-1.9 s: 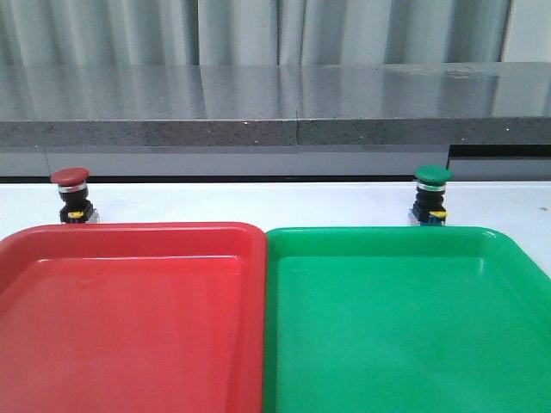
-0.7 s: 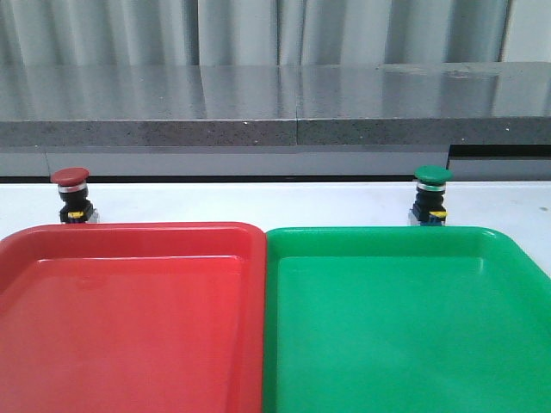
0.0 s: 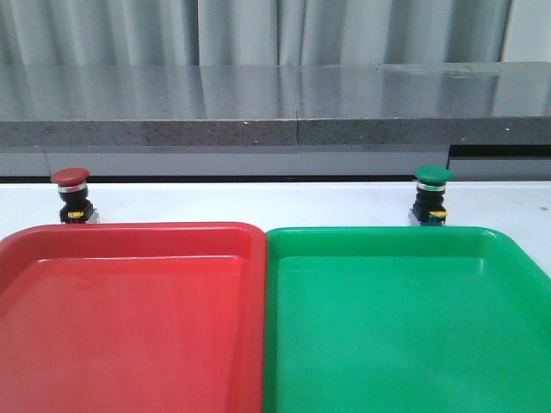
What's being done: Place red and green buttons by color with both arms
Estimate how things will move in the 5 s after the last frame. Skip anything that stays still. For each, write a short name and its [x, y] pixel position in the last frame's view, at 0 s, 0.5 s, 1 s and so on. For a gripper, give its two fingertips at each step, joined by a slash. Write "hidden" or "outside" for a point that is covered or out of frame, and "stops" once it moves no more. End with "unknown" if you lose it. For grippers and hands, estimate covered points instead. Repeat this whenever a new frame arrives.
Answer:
red push button: [75, 199] [75, 199] [75, 199] [75, 199] [75, 199] [75, 199] [73, 196] [70, 155] [94, 160] [106, 220] [107, 242]
robot's left gripper: outside outside outside [23, 115]/[87, 109] [67, 169]/[122, 167] [65, 196]/[119, 197] [78, 194]/[105, 195] [66, 144]/[95, 142] [97, 140]/[129, 138] [105, 216]/[138, 214] [104, 225]/[137, 224]

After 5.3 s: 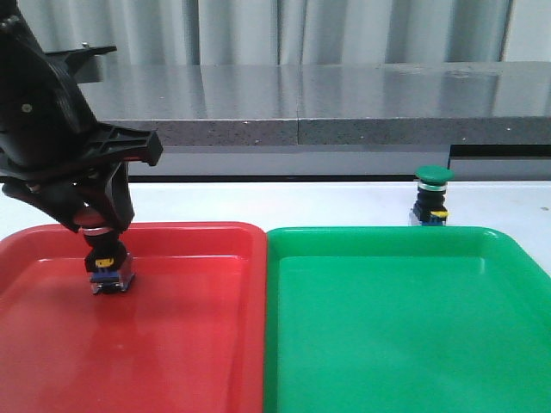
robot's left gripper: [103, 240]/[136, 240] [92, 241]/[148, 241] [87, 175]/[147, 172] outside/[29, 51] outside outside stops

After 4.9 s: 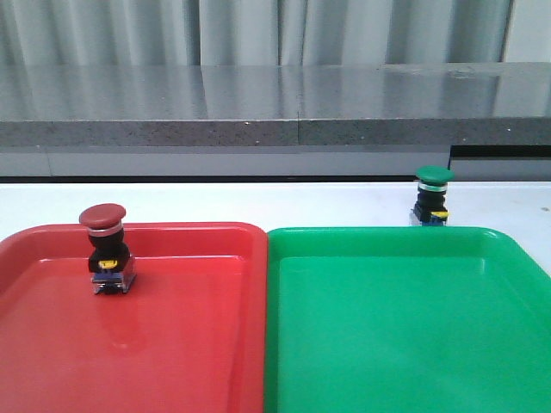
robot's right gripper: outside outside outside outside outside outside outside outside [481, 72]/outside [425, 142]/[486, 149] [404, 180]/[461, 185]

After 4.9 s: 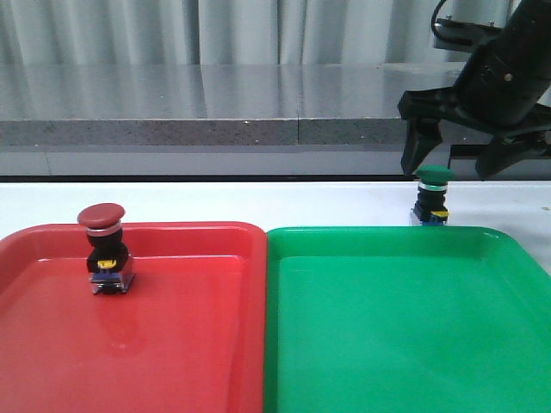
green push button: [430, 200] [434, 183] [438, 167] [440, 165] [431, 192] [416, 234] [409, 246] stops
robot's right gripper: [409, 176]/[467, 182] [407, 191]/[445, 195] [412, 173]/[443, 175] [424, 126]/[459, 130] [393, 193]/[431, 197] [388, 222]/[425, 226] [381, 231]/[417, 235] [370, 233]/[430, 240] [393, 134]/[457, 143] outside outside

